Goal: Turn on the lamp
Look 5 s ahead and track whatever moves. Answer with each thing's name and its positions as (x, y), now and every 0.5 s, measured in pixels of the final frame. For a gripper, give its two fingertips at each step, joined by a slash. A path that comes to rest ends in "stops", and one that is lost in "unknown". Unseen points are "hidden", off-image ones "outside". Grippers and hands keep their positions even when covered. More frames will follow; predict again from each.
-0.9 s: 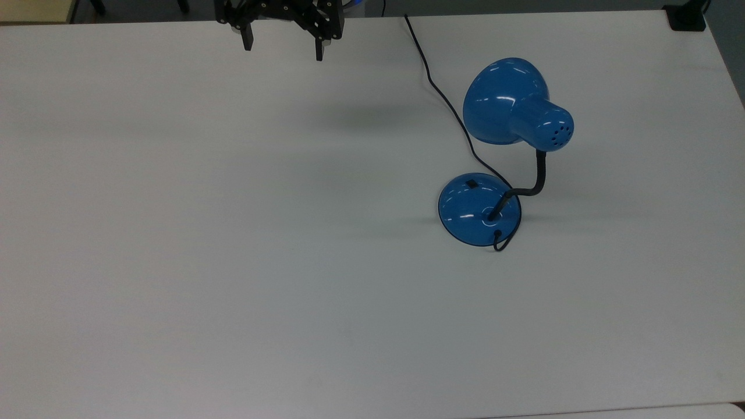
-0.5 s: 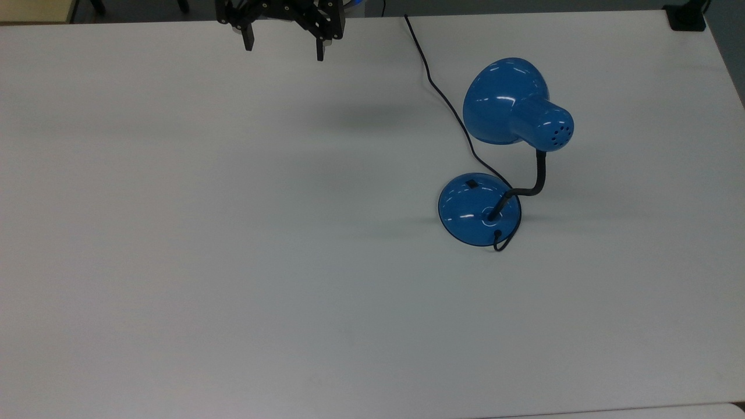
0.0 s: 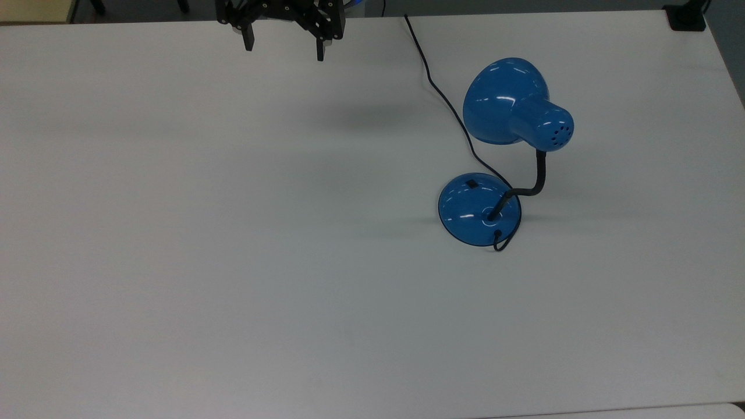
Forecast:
gripper: (253, 45)/(317, 55) (253, 46)/(318, 54) (265, 45)/(326, 31) (325, 57)/(363, 40) (414, 105)/(414, 105) (453, 140)/(453, 140) (462, 154)/(462, 154) (473, 161)/(473, 161) (475, 167)/(476, 167) (475, 173)/(476, 172) (478, 179)/(478, 179)

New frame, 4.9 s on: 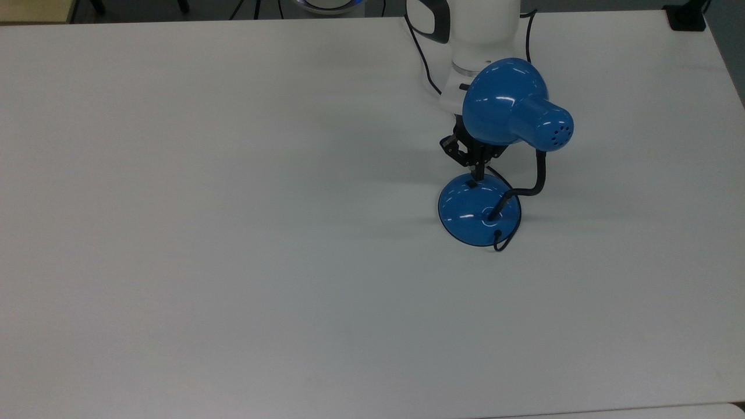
gripper: (477, 178)/(478, 178) (478, 184)/(479, 184) (477, 185)/(478, 185) (477, 186)/(478, 186) (477, 188)/(478, 188) (464, 161)/(465, 161) (430, 103)/(464, 101) (390, 46)/(441, 50) (300, 29)/(360, 39) (227, 18)/(291, 31) (216, 17)/(280, 30)

